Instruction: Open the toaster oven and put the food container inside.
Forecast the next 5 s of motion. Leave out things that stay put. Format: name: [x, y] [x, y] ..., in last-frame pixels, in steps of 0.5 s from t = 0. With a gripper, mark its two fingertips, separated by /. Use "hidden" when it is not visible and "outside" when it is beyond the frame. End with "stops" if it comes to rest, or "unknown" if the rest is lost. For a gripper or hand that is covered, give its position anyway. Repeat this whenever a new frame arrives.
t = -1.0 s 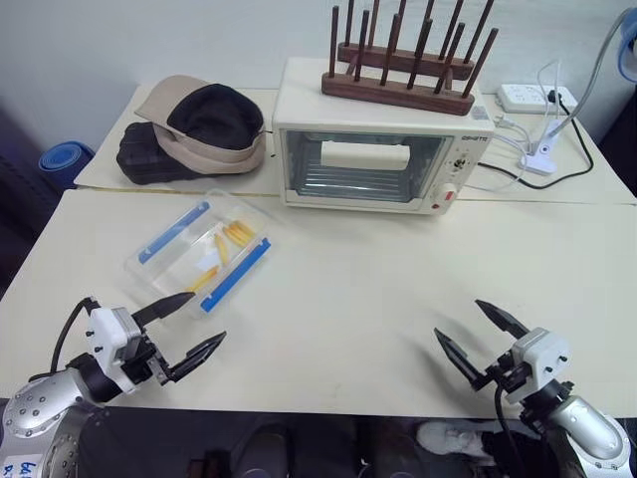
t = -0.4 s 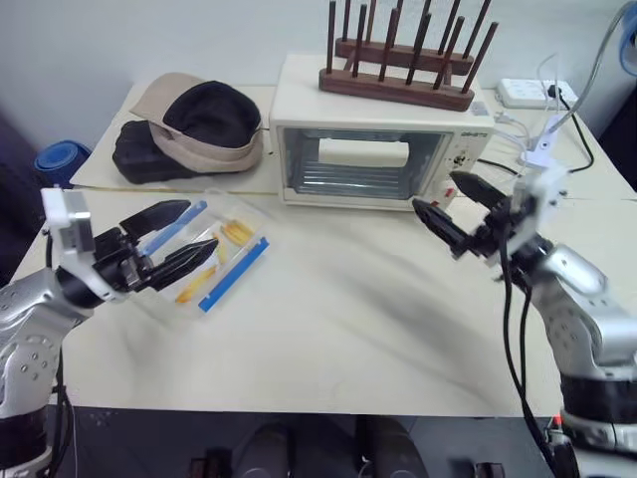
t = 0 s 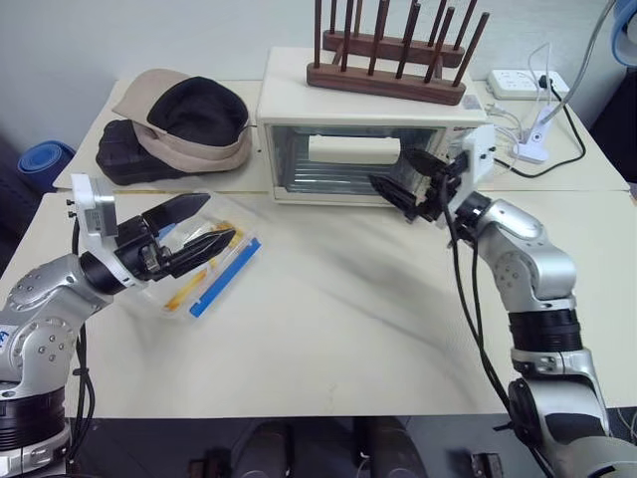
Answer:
glass toaster oven door with white handle: [351, 161] [350, 189] [351, 197] [353, 229] [349, 239] [345, 238] [354, 240] [341, 238] stops
clear food container with blue clips: [192, 253] [192, 253] [192, 253] [198, 250] [197, 250] [192, 252] [199, 250] [184, 251] [165, 275] [220, 257] [274, 239]
left gripper: [210, 195]/[237, 231] [200, 171]/[224, 192] [276, 155]/[278, 159] [304, 224]/[306, 228] [278, 240]/[285, 248] [145, 223]/[176, 244] [72, 287]/[118, 294] [154, 283]/[156, 287] [105, 262]/[108, 278] [153, 220]/[158, 232] [201, 177]/[207, 186]
right gripper: [404, 150]/[368, 176] [392, 196]/[360, 229] [393, 201]/[360, 236] [488, 280]/[452, 306] [498, 279]/[461, 310] [451, 252]/[422, 292] [408, 227]/[382, 278] [408, 234]/[382, 282] [416, 243]/[388, 289] [422, 255]/[394, 297] [429, 268]/[400, 306]

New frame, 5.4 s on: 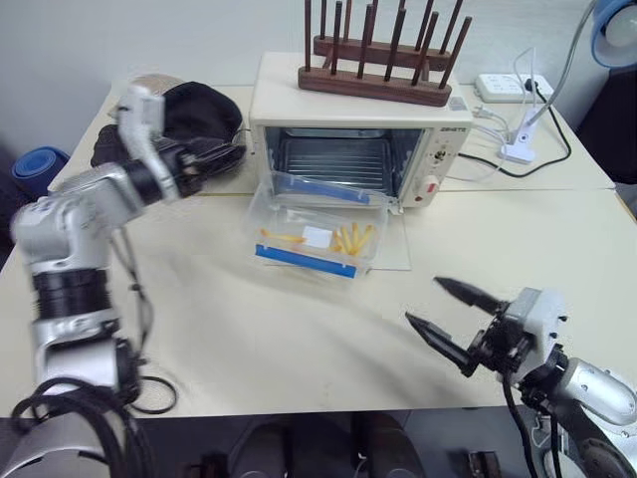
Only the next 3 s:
glass toaster oven door with white handle: [337, 237] [346, 239] [344, 237] [341, 237] [339, 237] [331, 223] [345, 161]
clear food container with blue clips: [317, 225] [329, 221] [341, 175] [341, 163] [339, 161] [329, 161] [339, 161]
left gripper: [239, 143]/[246, 149] [274, 234]/[277, 239] [309, 219]/[311, 223] [286, 216]/[295, 237] [240, 222]/[255, 268] [216, 201]/[235, 243] [191, 255]/[214, 297]
right gripper: [434, 278]/[405, 313] [371, 279]/[366, 287] [381, 213]/[379, 217] [419, 215]/[417, 219] [457, 256]/[455, 260] [404, 236]/[402, 240] [417, 261]/[409, 281]

